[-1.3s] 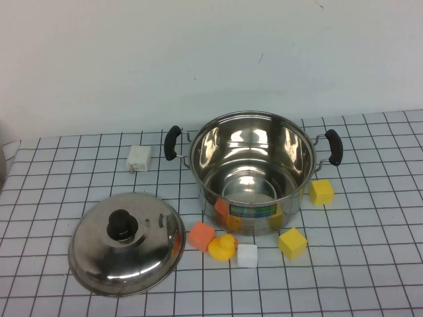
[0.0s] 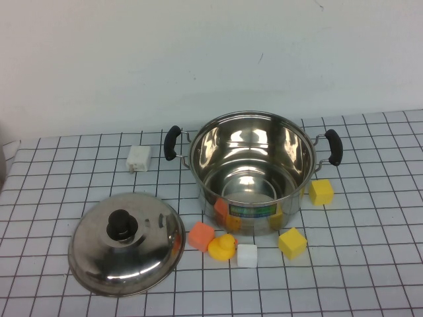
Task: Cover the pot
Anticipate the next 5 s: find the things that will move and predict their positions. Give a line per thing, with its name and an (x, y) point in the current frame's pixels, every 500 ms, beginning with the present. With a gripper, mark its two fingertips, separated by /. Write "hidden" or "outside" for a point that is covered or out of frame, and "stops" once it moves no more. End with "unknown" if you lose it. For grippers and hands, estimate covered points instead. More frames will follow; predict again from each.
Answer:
steel pot lid with black knob: (127, 244) (127, 244) (127, 244) (127, 244) (127, 244) (127, 244) (127, 244) (119, 224) (106, 190) (94, 157) (150, 149)
robot's left gripper: outside outside outside outside (38, 152)/(38, 152) (83, 169)/(106, 172) (97, 198)/(126, 202) (118, 208)/(144, 213) (115, 203)/(131, 203) (69, 132)/(90, 132) (181, 69)/(200, 73)

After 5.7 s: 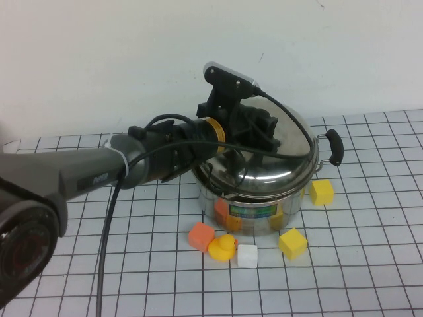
steel pot lid with black knob: (254, 147) (252, 150) (253, 152) stops
robot's left gripper: (267, 110)/(283, 117) (259, 115)/(276, 121) (260, 116)/(277, 122) (261, 118)/(278, 125) (260, 117)/(286, 127) (216, 52)/(234, 58) (91, 0)/(91, 0) outside outside outside outside

